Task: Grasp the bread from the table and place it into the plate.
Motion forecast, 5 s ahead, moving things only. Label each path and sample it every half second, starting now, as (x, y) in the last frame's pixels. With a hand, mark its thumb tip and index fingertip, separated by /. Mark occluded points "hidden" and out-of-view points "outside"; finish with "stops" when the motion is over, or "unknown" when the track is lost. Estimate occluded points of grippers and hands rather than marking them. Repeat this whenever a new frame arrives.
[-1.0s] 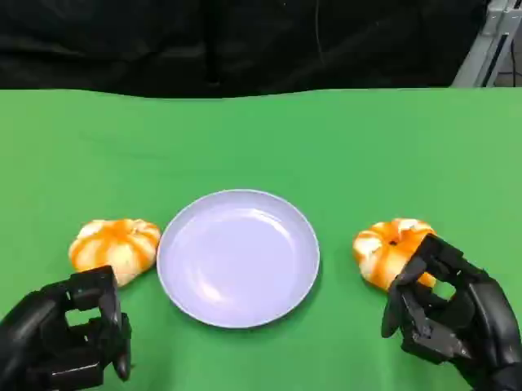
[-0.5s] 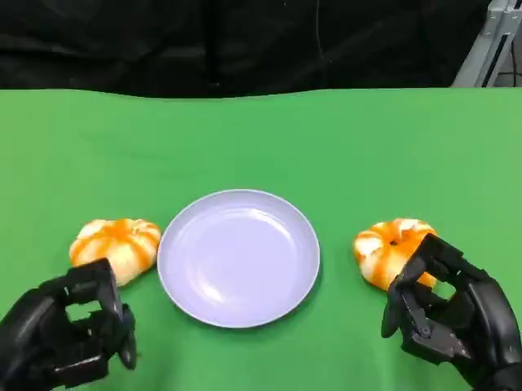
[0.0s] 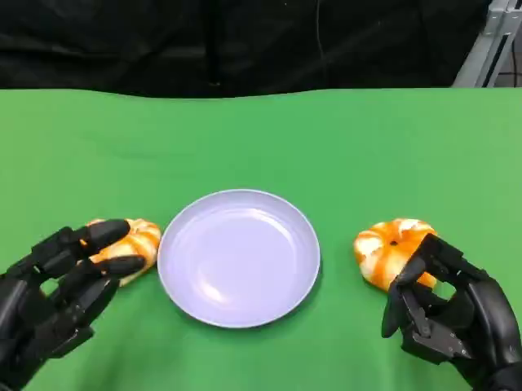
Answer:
orange-striped bread bun: (115, 252) (115, 252) (115, 252) (115, 252) (116, 252) (117, 252) (118, 252) (118, 247) (119, 213) (193, 221) (225, 250)
left black robot hand: (116, 283)/(128, 226) (122, 291)/(122, 205) (119, 287)/(122, 207) (116, 284)/(123, 208) (117, 281)/(126, 212) (126, 280)/(133, 220) (134, 278)/(139, 229) (131, 268)/(133, 225) (127, 237)/(132, 191) (186, 248)/(207, 200) (215, 273)/(241, 231)

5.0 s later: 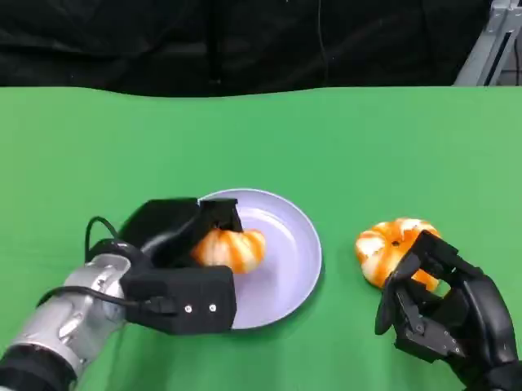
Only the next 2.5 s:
orange-striped bread bun: (225, 250) (232, 261) (240, 271) (245, 279) stops
left black robot hand: (215, 273)/(241, 231) (213, 258)/(238, 221) (211, 244)/(236, 211) (188, 235)/(219, 226) (128, 297)/(127, 358) (126, 321)/(128, 381)

